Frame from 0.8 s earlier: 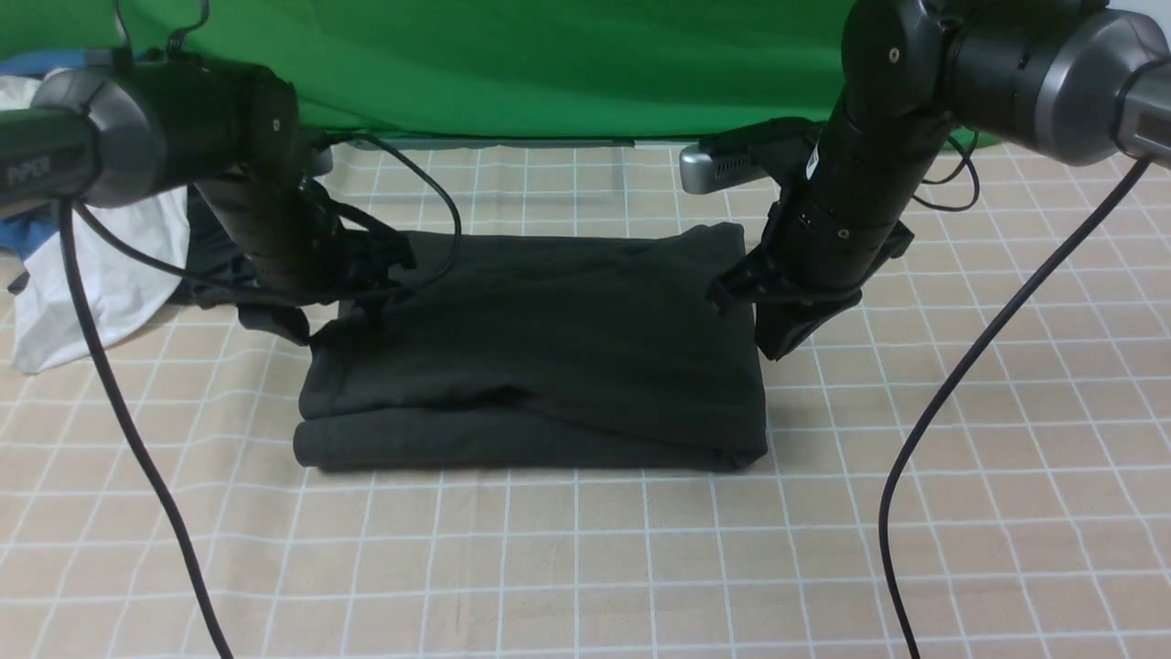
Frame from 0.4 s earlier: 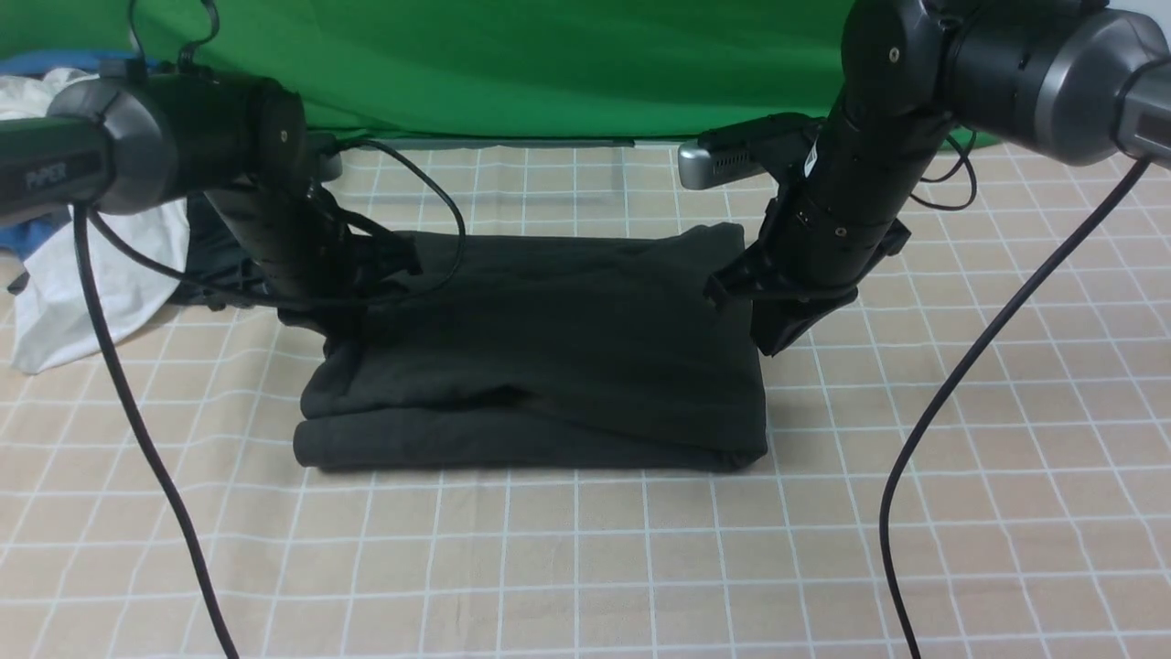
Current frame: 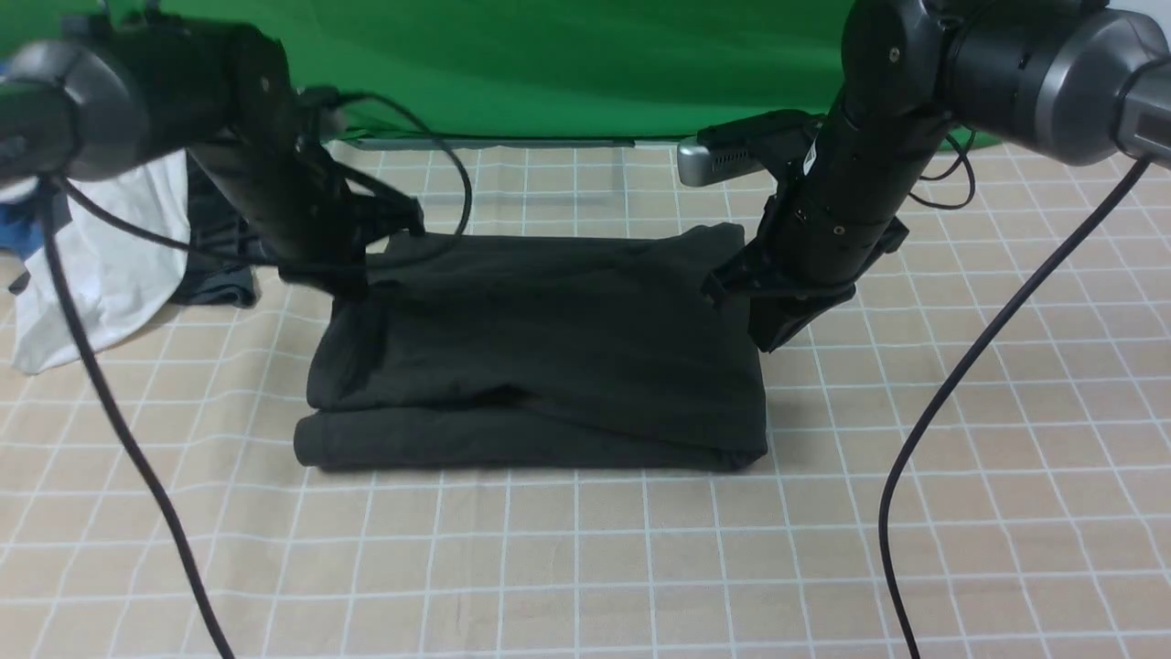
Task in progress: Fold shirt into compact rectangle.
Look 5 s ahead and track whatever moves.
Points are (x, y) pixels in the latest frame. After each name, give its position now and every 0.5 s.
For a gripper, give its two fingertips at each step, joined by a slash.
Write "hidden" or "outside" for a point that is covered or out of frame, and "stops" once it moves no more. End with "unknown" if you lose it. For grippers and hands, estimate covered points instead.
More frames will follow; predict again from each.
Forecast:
robot's left gripper: (353, 287)/(357, 286) (324, 223)/(329, 223) (323, 280)/(347, 280) (407, 316)/(409, 316) (370, 400)/(371, 399) (330, 296)/(332, 296) (209, 439)/(211, 438) (105, 471)/(107, 470) (115, 474)/(117, 473) (128, 498)/(130, 498) (139, 531)/(141, 530)
robot's right gripper: (756, 339)/(766, 336) (748, 327)/(759, 324) (747, 325)/(758, 322) (713, 353)/(726, 350) (692, 438)/(705, 434) (781, 334)/(787, 331) (992, 71)/(1000, 67) outside outside outside outside

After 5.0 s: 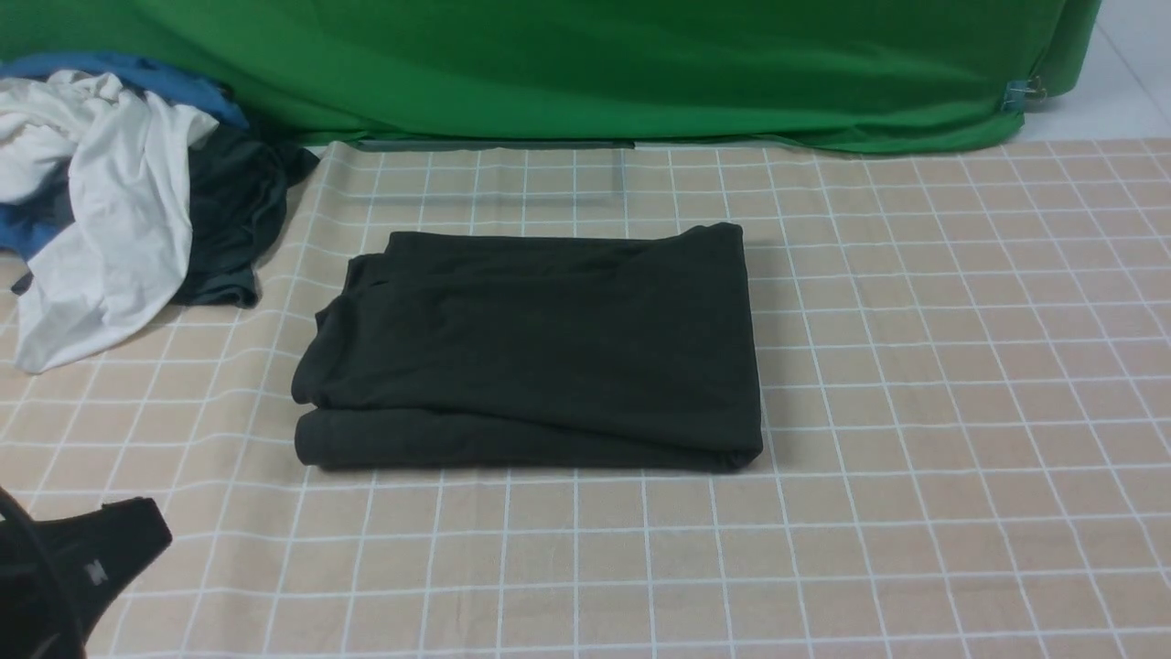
robot's left gripper: (139, 531)/(141, 530) (136, 507)/(138, 507) (130, 504)/(132, 504) (68, 381)/(69, 380) (57, 386)/(59, 385) (33, 476)/(35, 475) (57, 569)/(59, 568) stops

